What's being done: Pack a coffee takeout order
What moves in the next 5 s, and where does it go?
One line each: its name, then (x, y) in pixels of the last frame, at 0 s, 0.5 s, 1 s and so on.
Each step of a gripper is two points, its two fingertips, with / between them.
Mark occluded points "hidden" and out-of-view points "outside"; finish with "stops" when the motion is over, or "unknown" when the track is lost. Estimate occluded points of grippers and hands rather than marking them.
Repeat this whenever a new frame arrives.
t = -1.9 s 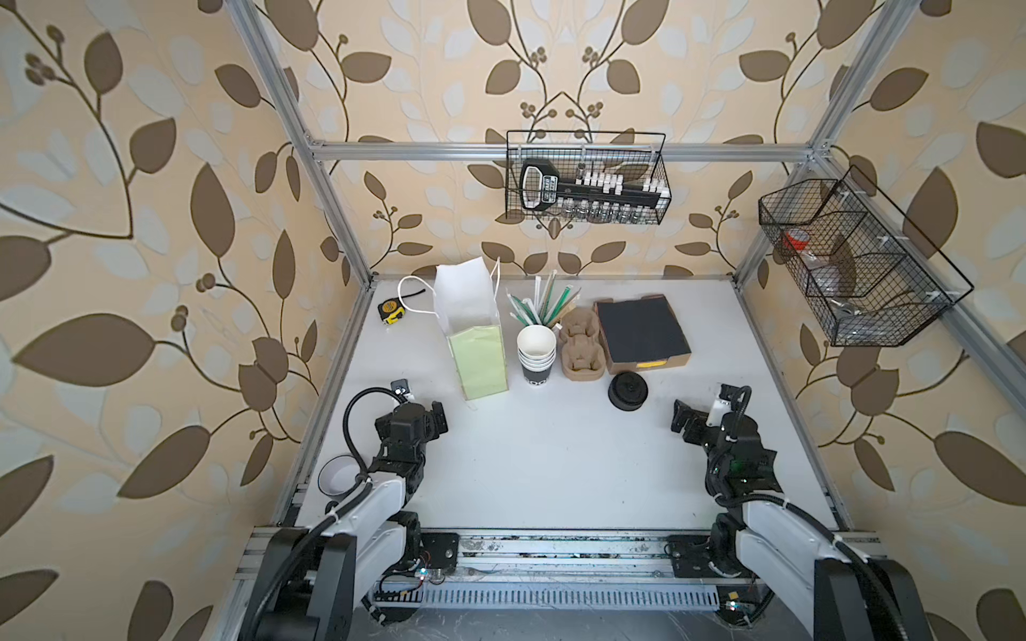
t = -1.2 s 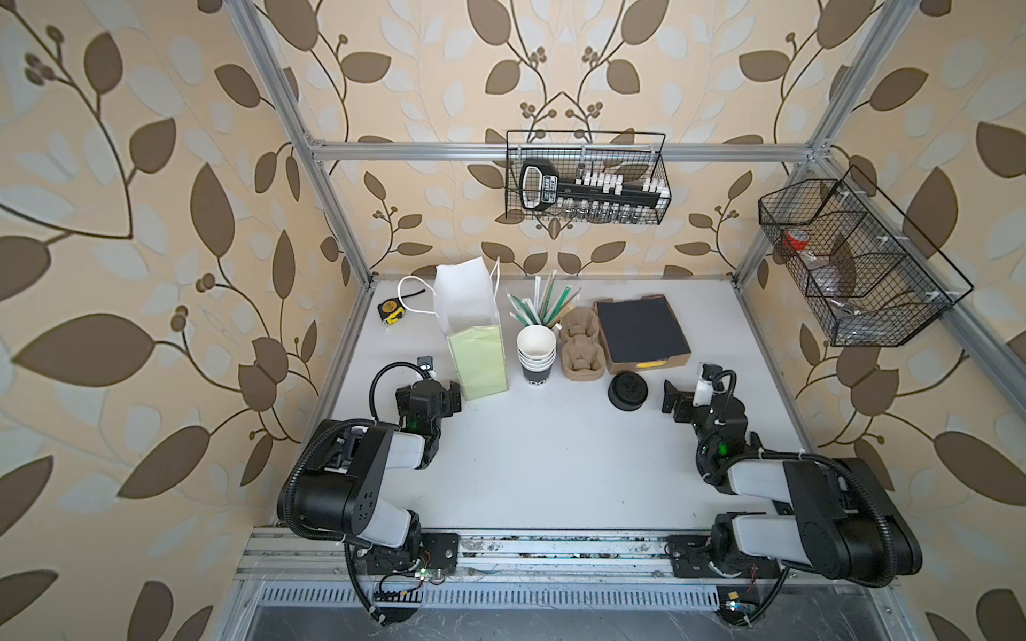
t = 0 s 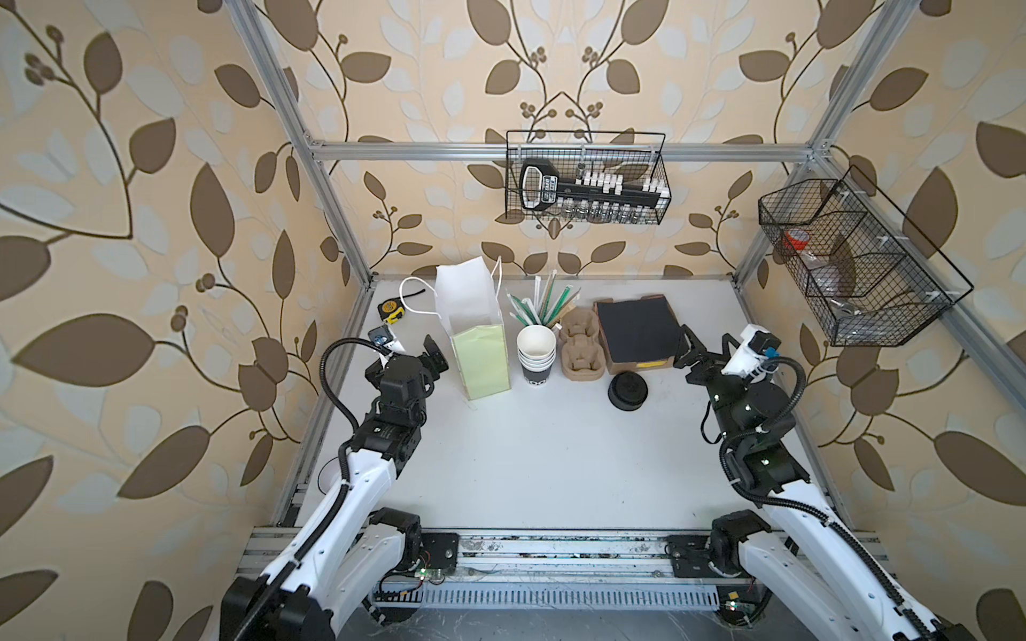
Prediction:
paper cup with white interior: (537, 348) (537, 348) (537, 348) (537, 348) (536, 348) (542, 352) (558, 363) (574, 375) (591, 412) (591, 429) (591, 429)
robot's left gripper: (386, 357)/(428, 338) (393, 400)/(428, 370) (387, 405)/(429, 382) stops
robot's right gripper: (681, 328)/(720, 336) (603, 347)/(642, 344) (548, 343)/(573, 337) (546, 345)/(562, 342) (545, 338)/(558, 336) (549, 339)/(550, 339) (549, 332)/(550, 332) (571, 312)/(573, 312) (610, 409)/(611, 409) (603, 418)/(615, 416) (624, 384)/(655, 385)

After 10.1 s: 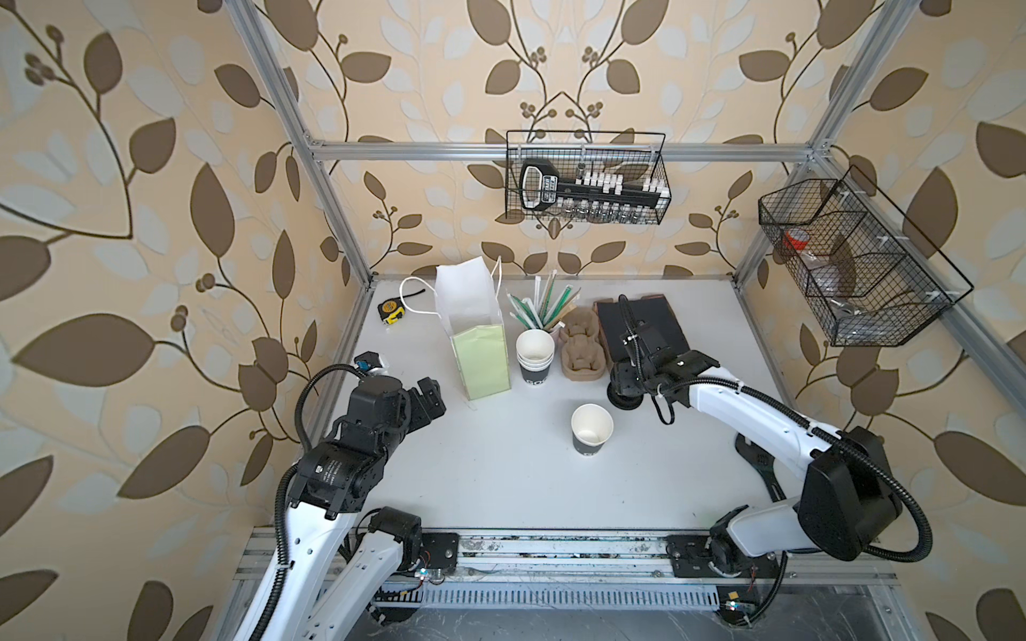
black plastic cup lid: (627, 388) (627, 388) (626, 387) (626, 385) (620, 381) (605, 400) (593, 423) (592, 421) stops
robot's right gripper: (619, 378)/(647, 375) (616, 383)/(643, 381) (613, 385)/(641, 383) (614, 385)/(639, 382) (618, 376)/(645, 373) (589, 413)/(616, 402) (585, 432)/(611, 418) stops

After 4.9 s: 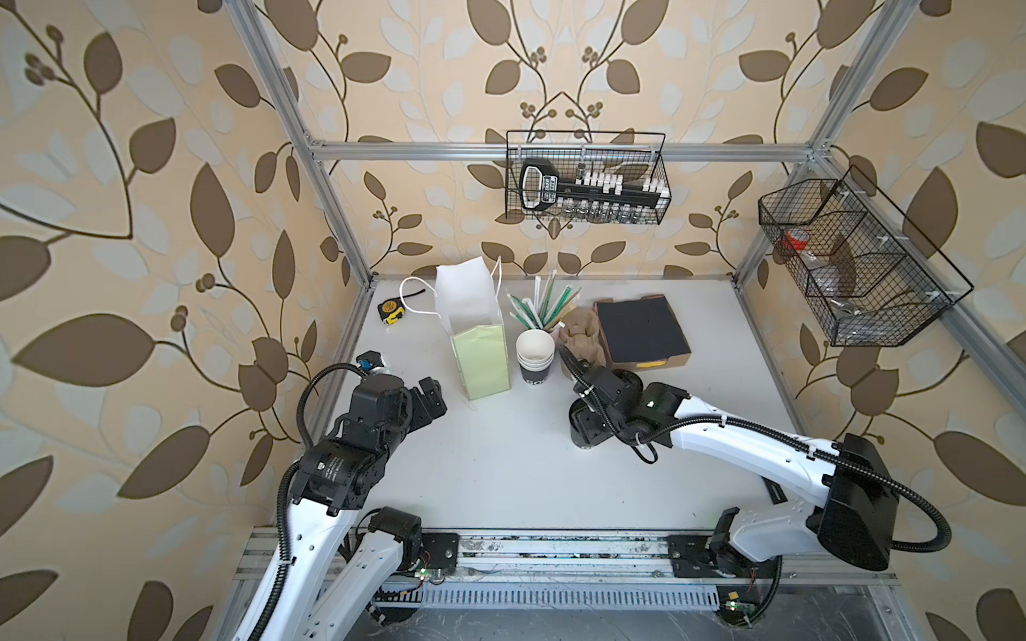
paper cup with white interior: (588, 423) (578, 429) (568, 436) (559, 441) (557, 442) (554, 443) (552, 444) (548, 444) stops
black plastic cup lid: (588, 415) (578, 421) (568, 428) (559, 433) (556, 435) (554, 437) (552, 437) (548, 437) stops
robot's left gripper: (395, 405)/(438, 385) (407, 406)/(449, 388) (464, 423)/(501, 409) (496, 442)/(532, 427) (506, 440)/(541, 423) (498, 444)/(533, 426) (494, 456)/(529, 436) (495, 455)/(528, 434) (501, 460)/(529, 441) (495, 460)/(525, 441) (494, 475)/(524, 453)
robot's right gripper: (580, 427)/(605, 414) (577, 427)/(601, 413) (563, 441)/(586, 423) (551, 451)/(572, 430) (549, 452)/(570, 431) (546, 453)/(567, 431) (545, 453)/(566, 432) (540, 452)/(562, 431) stops

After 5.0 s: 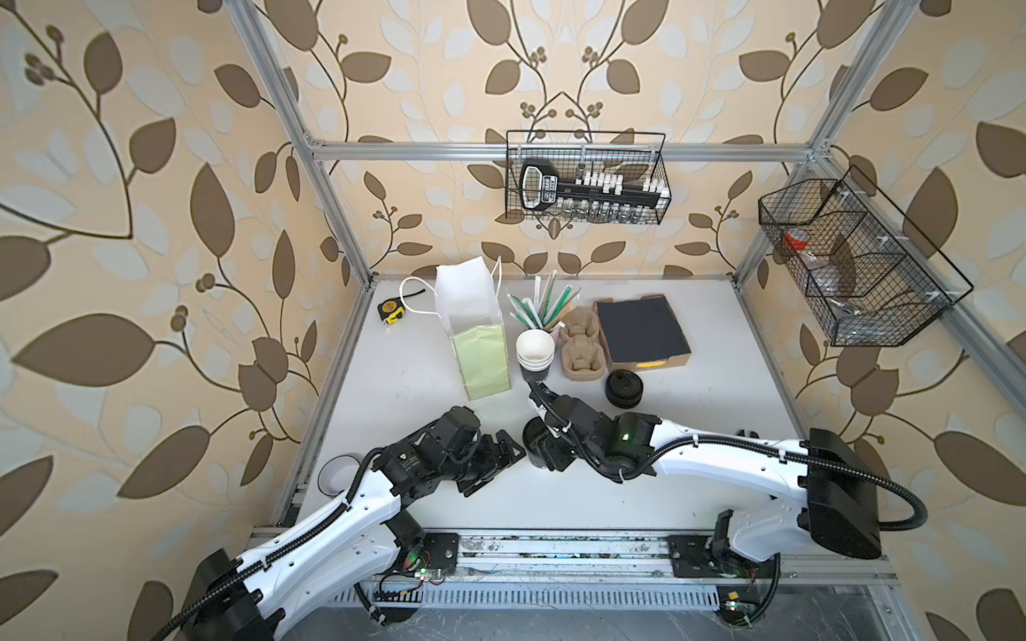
paper cup with white interior: (543, 442) (542, 442) (542, 442) (540, 442) (547, 442) (575, 438) (653, 408) (685, 393) (692, 396) stops
black plastic cup lid: (543, 436) (542, 436) (542, 436) (540, 436) (547, 437) (576, 433) (656, 402) (688, 386) (695, 389) stops
robot's left gripper: (494, 475)/(524, 453) (500, 477)/(529, 454) (503, 474)/(528, 454) (501, 471)/(526, 452) (482, 468)/(513, 449) (480, 471)/(512, 451) (480, 455)/(514, 439) (485, 455)/(521, 440) stops
robot's right gripper: (535, 450)/(557, 431) (534, 452)/(556, 433) (533, 451)/(556, 433) (532, 449)/(556, 432) (540, 448)/(565, 433) (561, 448)/(586, 434) (647, 402)/(677, 402) (678, 386)/(708, 394) (683, 387)/(712, 397) (683, 381)/(718, 393) (687, 364)/(725, 378)

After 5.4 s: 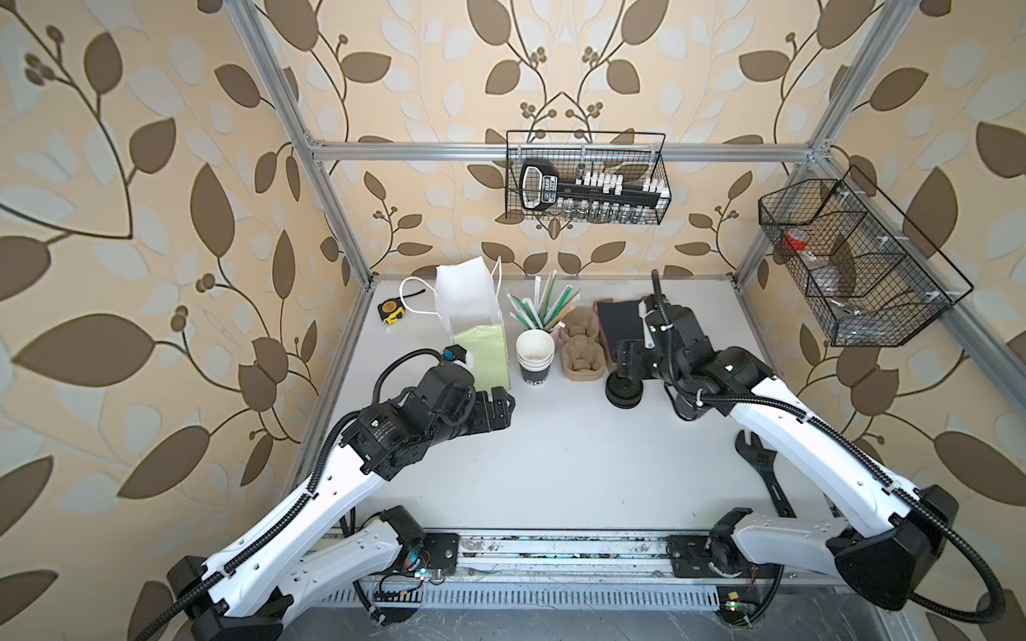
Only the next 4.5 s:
robot's left gripper: (470, 409)/(512, 402) (430, 376)/(472, 359) (418, 381)/(459, 364) (408, 391)/(450, 374) stops
robot's right gripper: (614, 353)/(648, 353) (560, 354)/(592, 348) (576, 351)/(603, 349) (572, 342)/(596, 341) (569, 338)/(590, 338) (573, 339)/(592, 339) stops

